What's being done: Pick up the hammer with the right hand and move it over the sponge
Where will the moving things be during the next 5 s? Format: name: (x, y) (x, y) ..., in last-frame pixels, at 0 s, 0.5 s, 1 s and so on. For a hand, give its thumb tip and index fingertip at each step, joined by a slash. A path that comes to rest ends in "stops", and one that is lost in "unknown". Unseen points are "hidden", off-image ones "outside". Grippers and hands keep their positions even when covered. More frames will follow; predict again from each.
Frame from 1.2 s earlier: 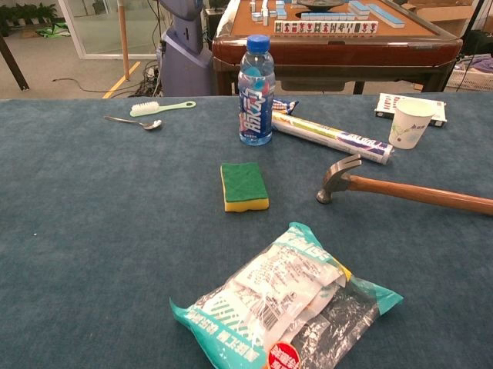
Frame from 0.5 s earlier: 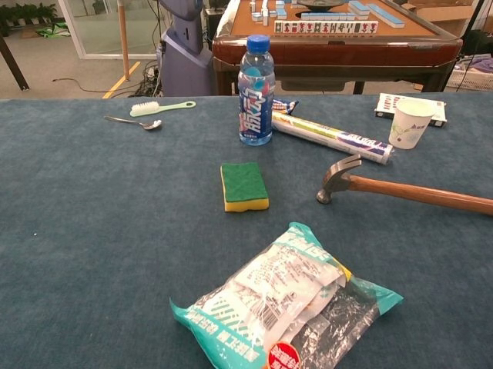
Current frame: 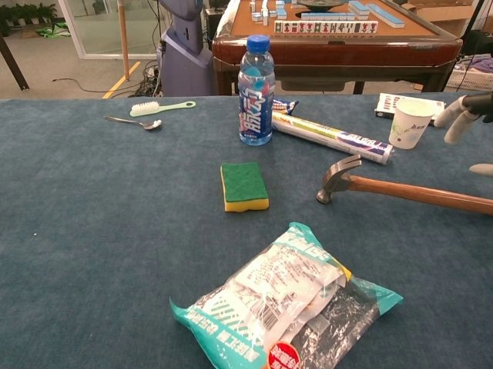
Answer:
claw hammer with wooden handle: (405, 189) (405, 189) (405, 189) (405, 189) (405, 190) (406, 190) (405, 186) (404, 180) (403, 165) (402, 146) (377, 137)
right robot hand: (471, 168)/(449, 141) (424, 184)/(409, 162) (391, 194)/(384, 180) (383, 196)/(376, 192) (382, 198)/(377, 199) (383, 196)/(383, 205) (385, 192)/(388, 207) (387, 186)/(394, 207) (388, 172)/(395, 194) (386, 152)/(397, 176) (358, 143)/(369, 168)

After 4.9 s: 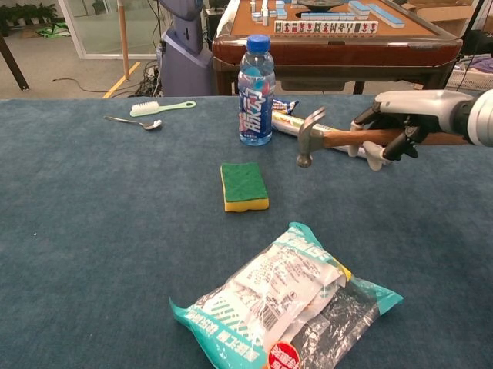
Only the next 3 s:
claw hammer with wooden handle: (383, 138) (338, 132) (312, 152) (310, 145) (317, 150) (341, 141) (374, 144)
right robot hand: (364, 144)/(375, 168) (320, 138)/(330, 163) (302, 158)/(314, 181) (301, 151)/(312, 175) (308, 156)/(319, 179) (330, 147)/(339, 171) (364, 151)/(368, 174)

